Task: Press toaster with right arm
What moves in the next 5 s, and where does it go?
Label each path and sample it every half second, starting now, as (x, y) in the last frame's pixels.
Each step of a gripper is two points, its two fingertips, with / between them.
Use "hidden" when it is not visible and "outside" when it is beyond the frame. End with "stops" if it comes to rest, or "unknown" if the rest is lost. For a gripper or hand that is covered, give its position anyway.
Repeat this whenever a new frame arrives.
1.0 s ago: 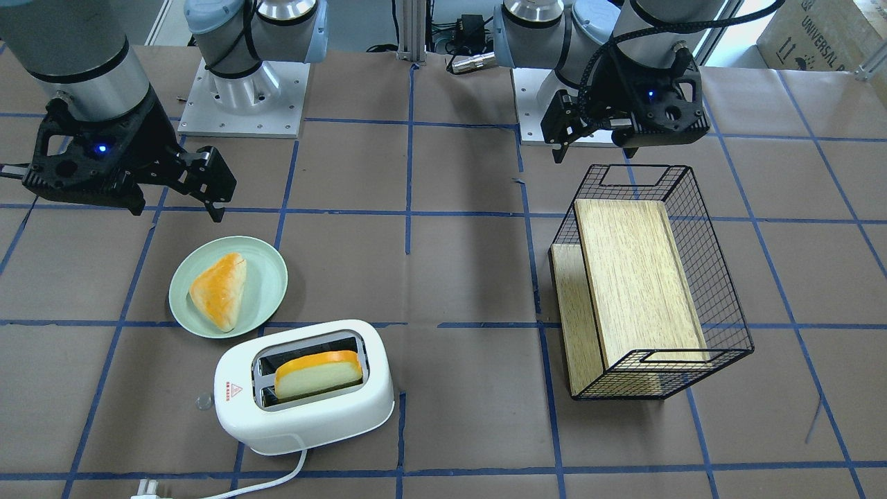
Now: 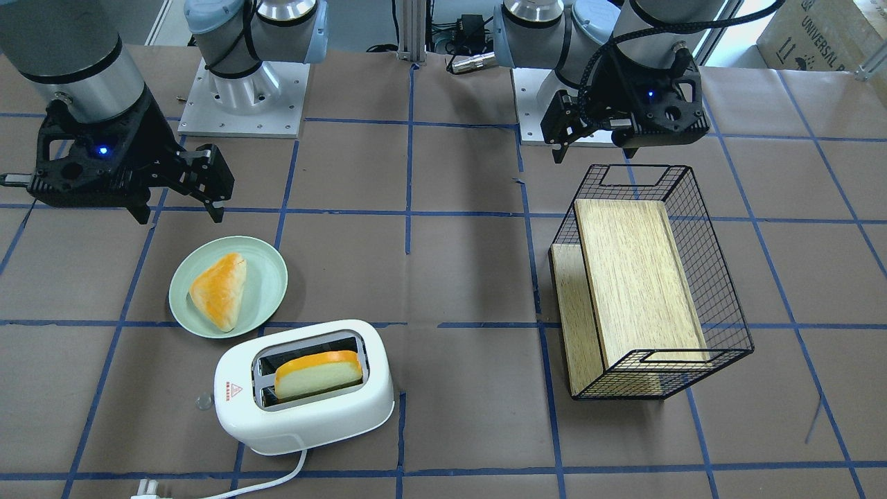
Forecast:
left gripper: (218, 220)/(143, 222) (206, 240)/(158, 244) (194, 260)/(174, 266) (181, 296)/(174, 303) (171, 343)/(164, 351) (184, 370)/(177, 378) (196, 392)/(191, 400) (206, 389)/(202, 397) (211, 391)/(207, 398) stops

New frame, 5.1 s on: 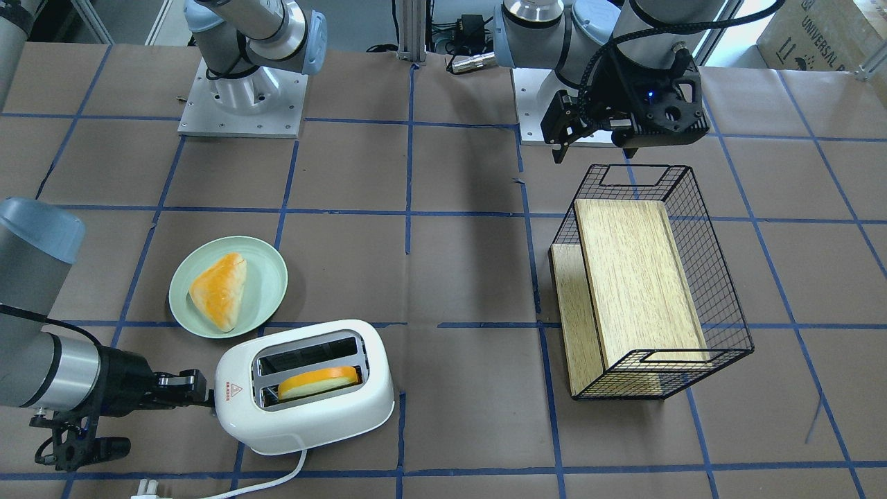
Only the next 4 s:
left gripper: (215, 395)/(211, 402) (196, 388)/(192, 395) (178, 381)/(173, 389) (178, 347)/(160, 355) (195, 288)/(151, 294) (212, 229)/(143, 233) (218, 196)/(141, 202) (220, 173)/(141, 180) (222, 155)/(141, 164)

